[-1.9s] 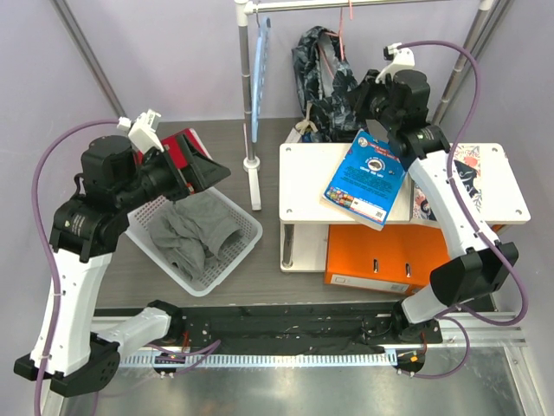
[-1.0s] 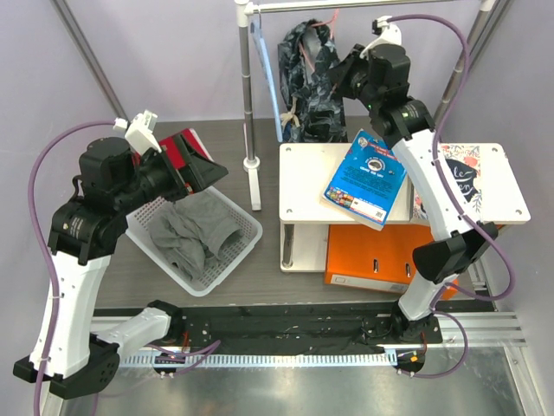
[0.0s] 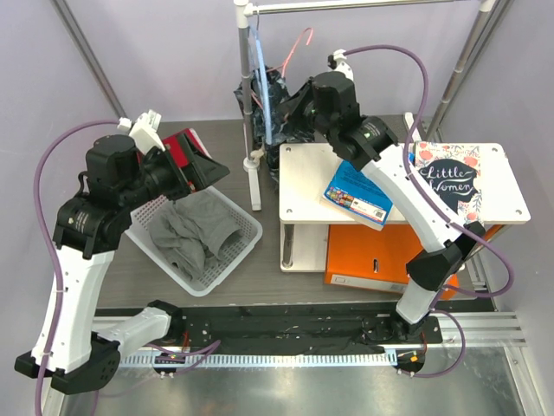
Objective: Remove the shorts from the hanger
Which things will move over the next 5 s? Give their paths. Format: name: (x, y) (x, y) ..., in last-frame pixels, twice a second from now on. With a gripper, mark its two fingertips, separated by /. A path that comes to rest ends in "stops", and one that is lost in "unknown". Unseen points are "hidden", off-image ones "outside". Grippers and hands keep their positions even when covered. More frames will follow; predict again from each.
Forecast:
dark patterned shorts: (274, 121) (270, 137) (269, 152) (270, 161) (282, 163) (289, 159) (282, 160) (272, 174) (259, 195) (235, 205) (213, 208)
pink wire hanger: (279, 92) (275, 106) (273, 121) (272, 126) (294, 124) (307, 117) (297, 118) (277, 134) (251, 164) (223, 179) (197, 182)
blue plastic hanger: (261, 81) (258, 69) (256, 80) (253, 95) (257, 98) (259, 93) (249, 80) (244, 75) (242, 70) stops
white and metal clothes rack: (359, 88) (359, 89) (357, 94) (353, 98) (352, 99) (351, 97) (348, 90) stops
robot's left gripper: (202, 179)/(227, 169) (208, 180)/(232, 169) (217, 171)/(239, 158) (234, 156)/(251, 141) (240, 124)/(242, 121) (245, 107)/(247, 105) (243, 90)/(245, 88) (227, 110)/(236, 102) (175, 132)/(191, 117) (195, 135)/(208, 126) (154, 157)/(170, 150)
robot's right gripper: (281, 108)/(282, 108) (275, 123)/(276, 123) (269, 146)/(270, 147) (283, 157)/(284, 157) (300, 152)/(301, 152) (330, 136)/(331, 136) (309, 143)/(310, 143) (303, 156)/(304, 156) (283, 188)/(284, 188) (266, 194)/(267, 193) (240, 194)/(240, 194)

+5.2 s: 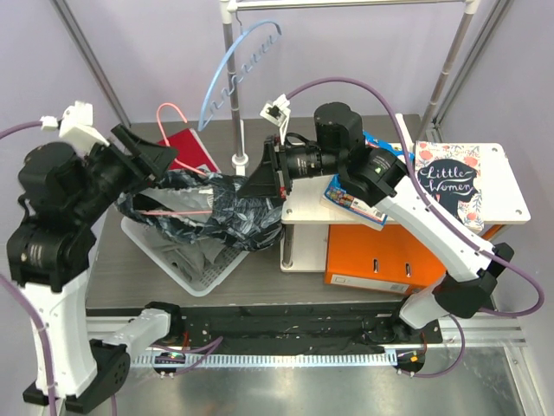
dark patterned shorts: (206, 210) (197, 208) (195, 218) (197, 225) (196, 228) (195, 231) (195, 232) (196, 231) (196, 231) (210, 220) (215, 216)
pink wire hanger: (187, 184) (161, 184) (150, 199) (157, 205) (157, 206) (156, 207) (156, 209) (161, 206) (161, 206) (158, 214) (165, 205)
blue plastic hanger: (236, 69) (240, 71) (246, 74) (246, 74) (245, 75) (244, 74) (246, 74) (247, 73) (245, 72) stops
robot's left gripper: (161, 156)/(178, 147) (164, 139)/(165, 138) (136, 159)/(136, 158) (140, 168)/(140, 168) (133, 171)/(134, 171) (135, 173)/(135, 172) (134, 174)/(135, 174) (137, 173)/(138, 173) (134, 174)/(134, 174) (126, 172)/(126, 172) (149, 142)/(149, 142)
robot's right gripper: (238, 194)/(238, 193) (229, 182)/(235, 174) (227, 160)/(251, 147) (213, 163)/(239, 145) (185, 193)/(201, 174) (195, 188)/(203, 180) (201, 193)/(208, 185) (206, 186)/(217, 177) (214, 181)/(214, 181) (261, 153)/(261, 153) (243, 171)/(243, 171)

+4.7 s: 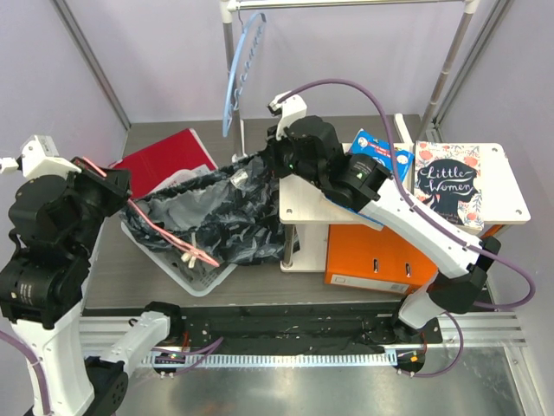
dark patterned shorts: (218, 214) (212, 218) (193, 187) (175, 173) (178, 191) (185, 206) (190, 214) (196, 236) stops
pink wire hanger: (156, 222) (172, 193) (135, 214) (122, 221) (126, 217) (126, 219) (126, 220) (131, 216) (167, 184) (202, 153) (210, 144)
robot's left gripper: (128, 168)/(128, 168) (175, 119)/(175, 118) (83, 130)/(84, 130) (61, 143)/(61, 142) (71, 144)/(71, 143) (69, 148)/(70, 148) (69, 152)/(69, 152) (73, 151)/(74, 151) (120, 139)/(120, 139) (197, 87)/(197, 87) (221, 67)/(221, 67)
robot's right gripper: (264, 155)/(264, 155) (229, 173)/(229, 173) (179, 113)/(179, 113) (147, 73)/(147, 73) (147, 116)/(147, 116) (156, 141)/(156, 141) (163, 139)/(163, 139) (162, 181)/(178, 168) (194, 145)/(217, 133) (249, 136)/(273, 128) (273, 125)/(298, 120)

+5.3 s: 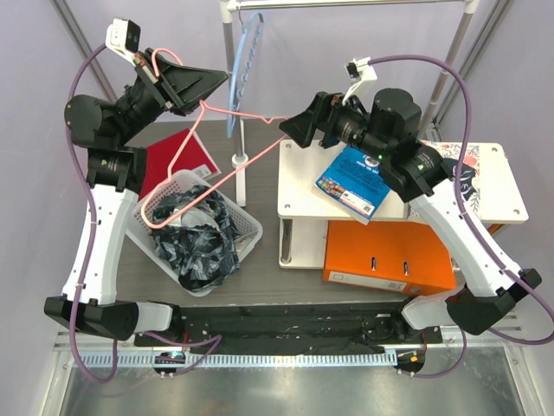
pink wire hanger: (208, 144) (215, 149) (220, 151) (228, 133) (234, 128) (249, 124) (262, 124) (273, 142) (272, 155) (268, 153) (266, 146)
robot's left gripper: (224, 72)/(224, 72) (239, 82)/(239, 82) (252, 88)/(252, 88) (250, 101)/(247, 84) (187, 97)/(193, 78) (164, 114)/(176, 92) (170, 97)/(177, 73) (224, 94)/(223, 79) (254, 128)/(263, 128) (267, 153)/(268, 153) (263, 135)/(263, 135)
robot's right gripper: (282, 125)/(306, 120) (263, 119)/(273, 107) (244, 141)/(245, 138) (267, 129)/(267, 129) (274, 125)/(275, 124) (265, 117)/(265, 116) (300, 118)/(300, 118) (308, 135)/(309, 135) (308, 146)/(308, 145) (307, 146)/(307, 146) (311, 137)/(343, 107)

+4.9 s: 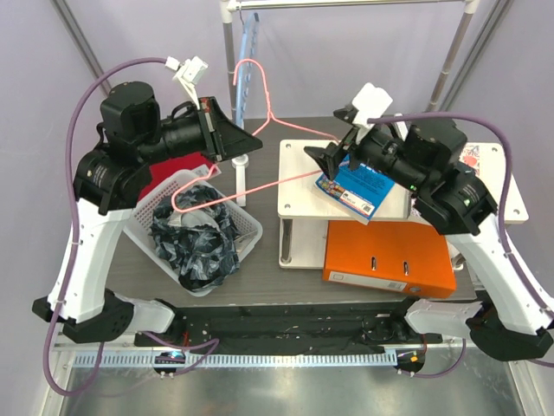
pink wire hanger: (263, 150) (273, 136) (280, 151) (283, 161) (308, 137) (381, 73) (348, 66) (332, 54) (323, 55) (325, 67) (334, 73)
robot's left gripper: (261, 142)/(262, 142) (270, 128)/(270, 128) (269, 146)/(269, 146) (268, 153)/(269, 154) (180, 120)/(213, 116) (141, 123)/(176, 111) (158, 129)/(192, 119) (153, 154)/(187, 144) (150, 161)/(183, 150) (153, 162)/(186, 151) (167, 159)/(200, 149)
robot's right gripper: (306, 146)/(333, 113) (314, 131)/(346, 107) (303, 150)/(316, 126) (301, 163)/(301, 162) (324, 136)/(324, 135) (395, 83)/(396, 83) (354, 78)/(354, 78) (337, 63)/(338, 63) (329, 62)/(330, 62) (324, 74)/(324, 74) (325, 74)/(346, 78)

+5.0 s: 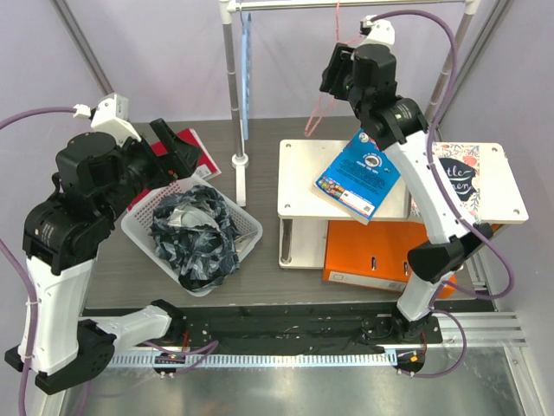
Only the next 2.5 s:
pink wire hanger: (334, 73) (329, 61) (335, 66) (333, 62) (331, 62) (340, 66)
robot's left gripper: (167, 159)/(200, 149) (189, 158)/(219, 148) (232, 174)/(251, 164) (246, 219)/(253, 213) (237, 254)/(224, 265) (235, 259)/(215, 275)
robot's right gripper: (325, 73)/(346, 78) (321, 105)/(342, 99) (306, 199)/(305, 188) (347, 277)/(343, 253) (344, 277)/(349, 264) (342, 266)/(349, 258)

